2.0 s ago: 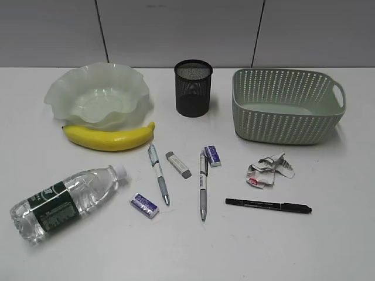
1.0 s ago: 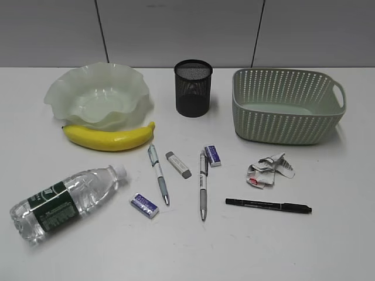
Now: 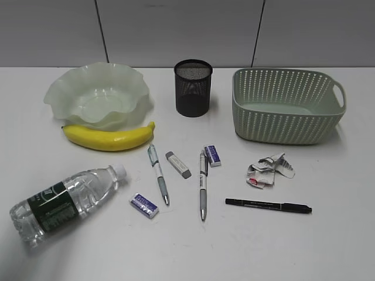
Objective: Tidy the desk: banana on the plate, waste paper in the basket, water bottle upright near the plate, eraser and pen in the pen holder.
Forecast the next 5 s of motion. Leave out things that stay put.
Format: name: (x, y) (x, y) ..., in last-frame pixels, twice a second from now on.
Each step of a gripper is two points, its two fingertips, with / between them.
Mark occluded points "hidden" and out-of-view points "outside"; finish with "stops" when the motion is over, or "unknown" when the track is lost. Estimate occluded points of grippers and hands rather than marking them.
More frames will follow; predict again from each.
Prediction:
yellow banana: (108, 138) (108, 138) (108, 138) (109, 137) (112, 133) (113, 132) (113, 131) (113, 131) (113, 131) (114, 132) (116, 134)
robot's left gripper: outside (103, 111)/(109, 130) (137, 123)/(144, 146) (125, 132)/(131, 155) (135, 129)/(140, 151) (139, 127)/(144, 148) (142, 124)/(146, 135) (138, 124)/(144, 143) (142, 118)/(148, 138) (141, 124)/(147, 145) (137, 130)/(144, 150)

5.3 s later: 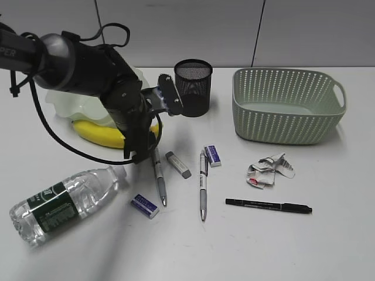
yellow banana: (117, 135) (117, 132) (118, 120) (107, 83) (101, 77) (109, 91) stops
robot's left gripper: (138, 127)/(145, 147) (140, 131)/(145, 145) (144, 116)/(152, 129) (138, 58)/(149, 71) (110, 60)/(121, 70) (87, 34)/(106, 48) outside outside stops
robot's right gripper: outside outside outside outside outside outside outside outside outside (329, 144)/(360, 126) (258, 162)/(288, 158)

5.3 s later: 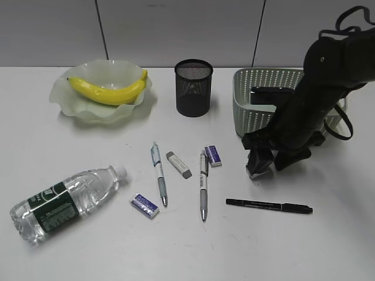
crumpled waste paper: (264, 166) (264, 143) (265, 121) (263, 108) (260, 107) (256, 106) stops
water bottle with green label: (68, 203) (68, 203) (68, 203) (68, 203) (68, 203) (68, 203) (68, 203) (68, 203) (68, 200) (69, 192) (69, 183)
robot's left gripper: outside outside outside outside outside outside outside (35, 143)/(62, 161) (78, 161)/(99, 182) (83, 177)/(100, 196) (86, 164)/(102, 180)
robot's right gripper: (253, 170)/(277, 169) (273, 169)/(273, 169) (294, 70)/(295, 70) (276, 88)/(309, 83) outside outside outside stops

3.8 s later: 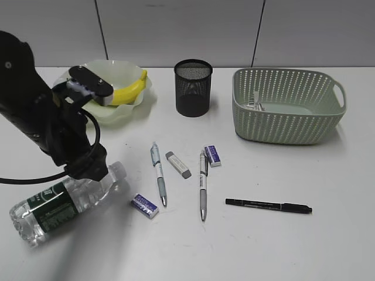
water bottle with green label: (68, 203) (68, 194) (69, 186) (70, 171) (72, 150) (74, 139) (74, 142) stops
robot's left gripper: (77, 154)/(99, 174) (81, 171)/(100, 192) (85, 177)/(100, 193) (70, 109)/(92, 119) (55, 115)/(81, 118) (64, 121)/(89, 124) (56, 105)/(90, 110) (13, 127)/(46, 139) outside outside outside
robot's right gripper: outside outside outside outside outside outside outside outside outside outside (266, 116)/(280, 106)

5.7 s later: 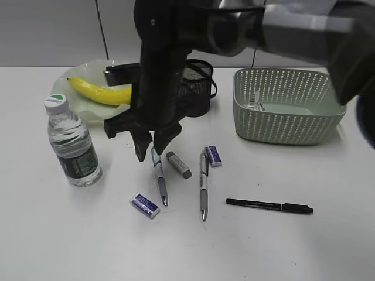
light blue and white pen: (159, 174) (159, 175) (154, 155) (171, 39) (181, 25) (187, 41) (192, 69) (195, 80) stops
robot's right gripper: (140, 157)/(156, 152) (149, 184)/(163, 180) (151, 162)/(156, 160) (164, 26)/(171, 24) (188, 16)/(193, 15) (189, 55)/(194, 54) (190, 65)/(210, 61) (245, 58)/(266, 51) (367, 126)/outside outside outside

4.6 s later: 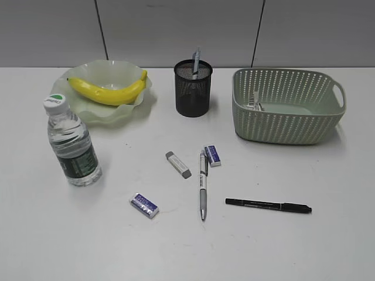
black marker pen: (269, 205) (269, 205) (269, 205) (269, 205) (269, 205) (269, 205) (270, 199) (275, 160) (249, 68) (226, 38) (206, 48)
robot's left gripper: outside outside (160, 109)/(167, 131) (247, 151)/(253, 176) (269, 175)/(276, 198) (269, 198)/(275, 217) (279, 204)/(280, 207) (293, 155)/(296, 159) (257, 47)/(260, 48) (207, 21)/(211, 22) (195, 29)/(198, 29)

